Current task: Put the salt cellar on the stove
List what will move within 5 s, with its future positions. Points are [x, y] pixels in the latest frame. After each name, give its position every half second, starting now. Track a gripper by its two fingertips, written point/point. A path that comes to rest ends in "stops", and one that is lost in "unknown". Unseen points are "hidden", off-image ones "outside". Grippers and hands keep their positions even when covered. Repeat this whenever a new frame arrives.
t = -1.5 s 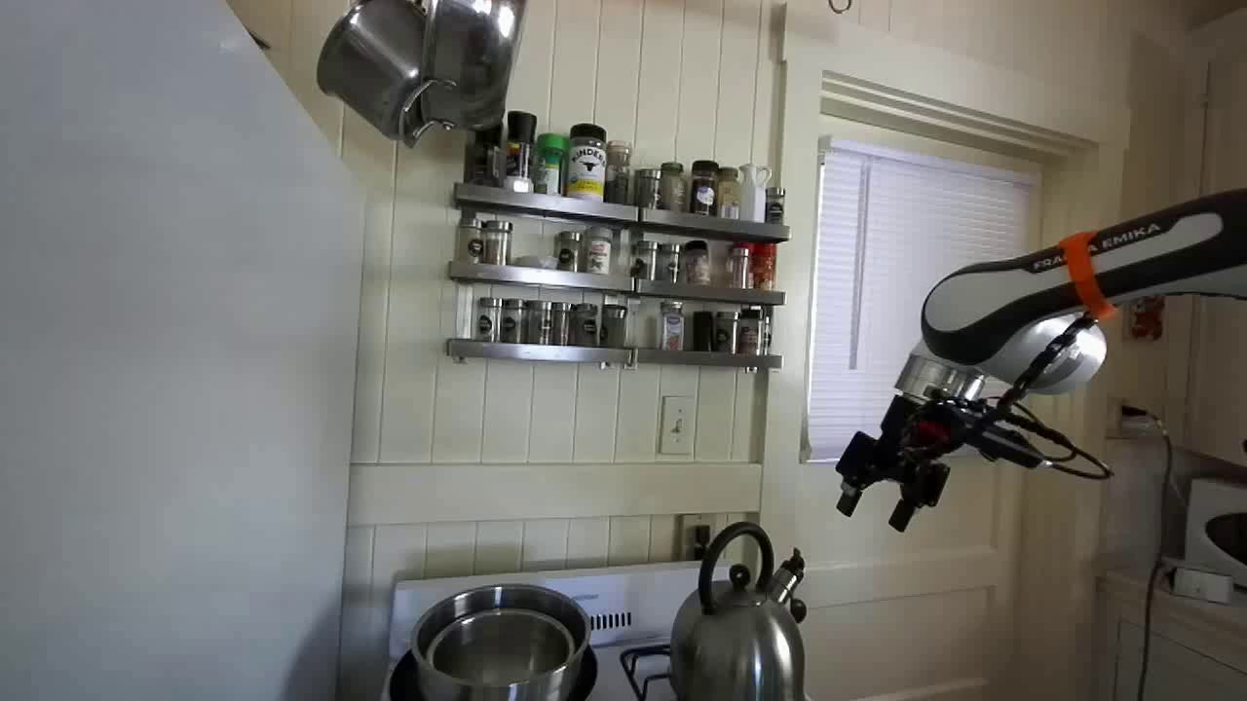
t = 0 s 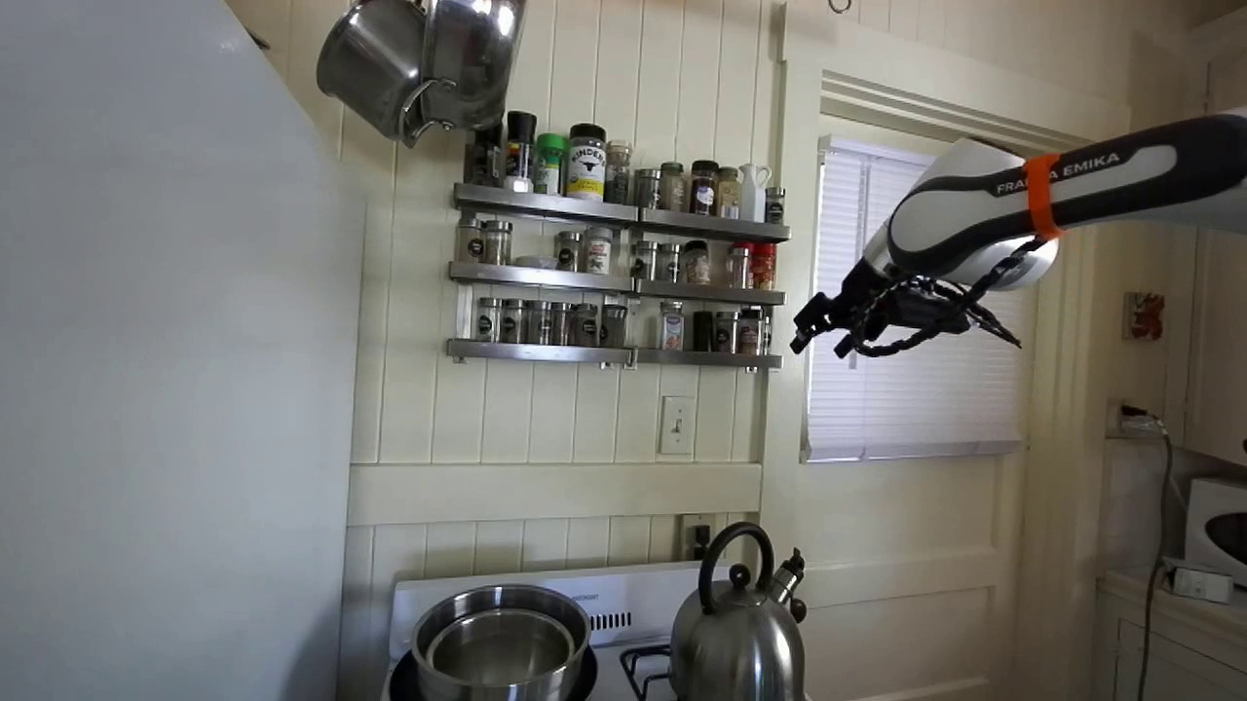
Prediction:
gripper: [836, 354]/[795, 351] [819, 287]/[779, 282] [816, 286]/[775, 280] [819, 256]/[776, 257] [811, 260]/[768, 261] [794, 255]/[751, 254] [780, 258]/[739, 253] [764, 262]/[724, 257] [761, 259]/[721, 255] [759, 261]/[720, 258] [746, 266]/[725, 264]

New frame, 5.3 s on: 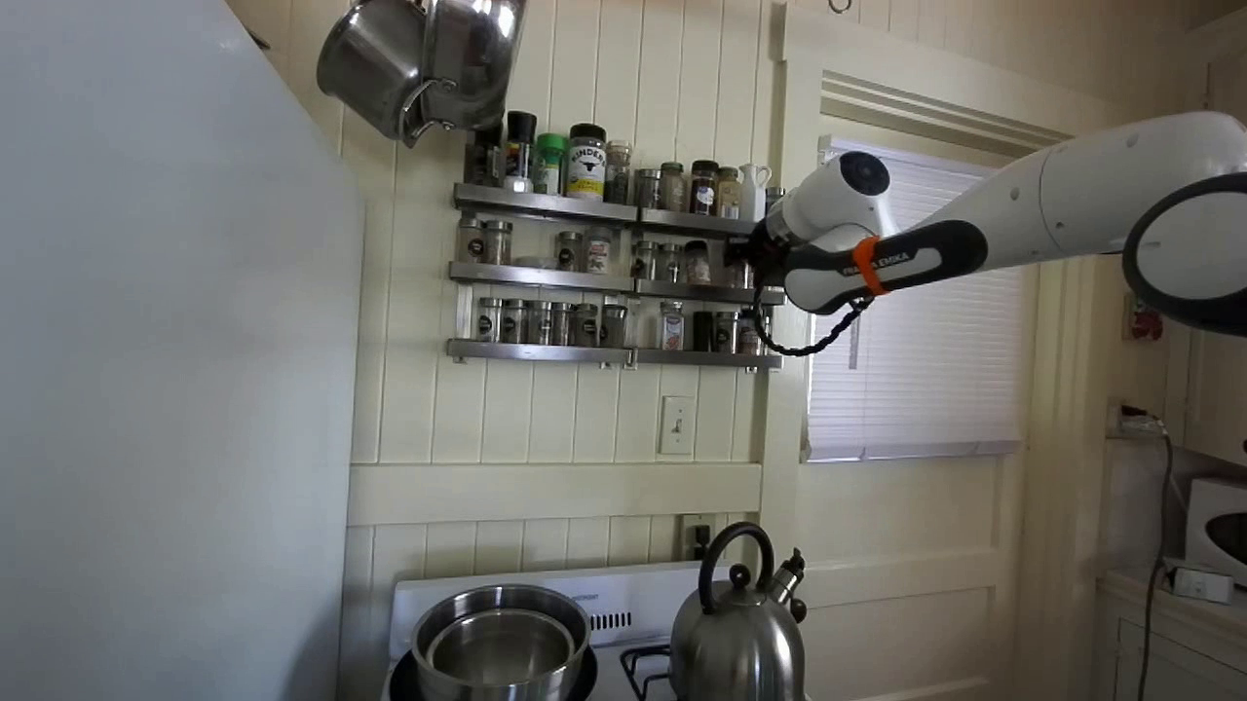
clear glass salt shaker with metal lid: [738, 267] [736, 257] [728, 256] [705, 265] [668, 280] [630, 297] [595, 313] [580, 330] [557, 409] [628, 506] [635, 543]
gripper: [747, 264]/[726, 262] [750, 249]/[728, 248] [740, 251]/[717, 251] [732, 262]/[710, 262] [682, 245]/[661, 239] [632, 238]/[614, 227] [596, 306]/[576, 303] [582, 320]/[562, 317] [541, 392]/[522, 387] [631, 507]/[618, 515] [633, 504]/[619, 515]

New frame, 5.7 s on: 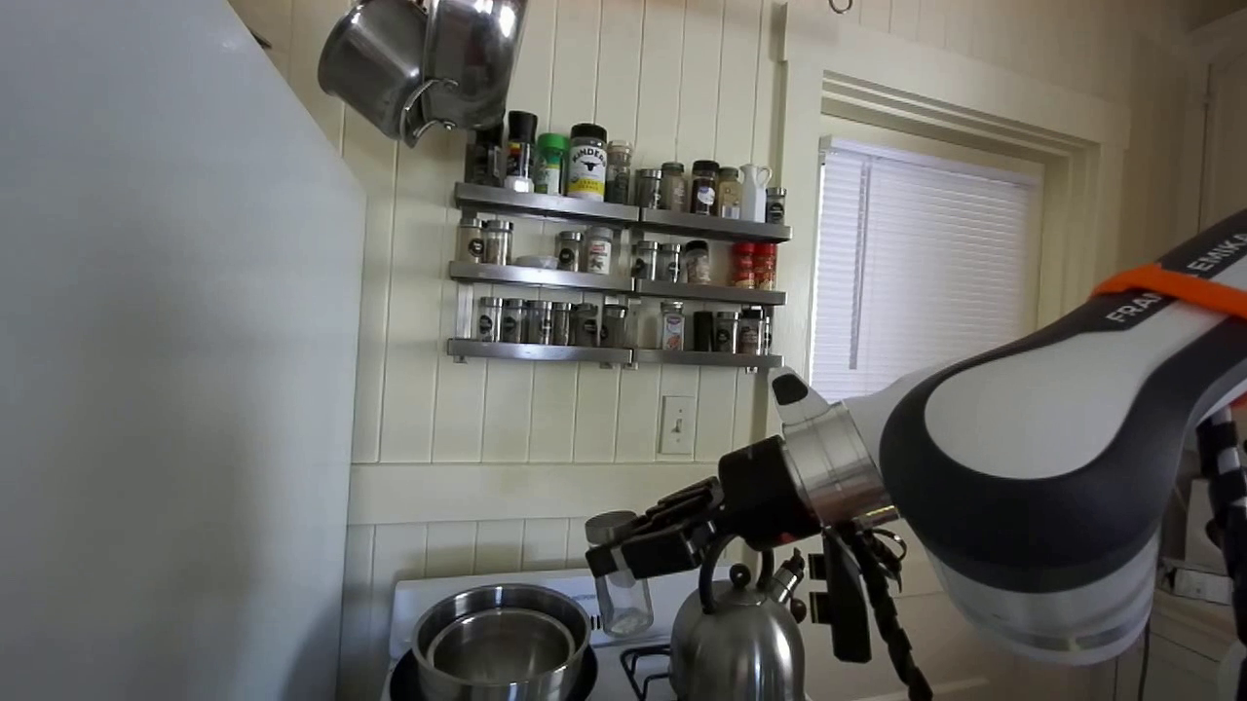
clear glass salt shaker with metal lid: [620, 573] [617, 582] [614, 592] [638, 660] [645, 695] hidden hidden hidden hidden hidden hidden
gripper: [609, 541]/[590, 563] [617, 508]/[594, 522] [613, 560]/[584, 572] [643, 635]/[609, 643] [650, 671]/[614, 680] [659, 675]/[624, 683] outside outside outside outside outside

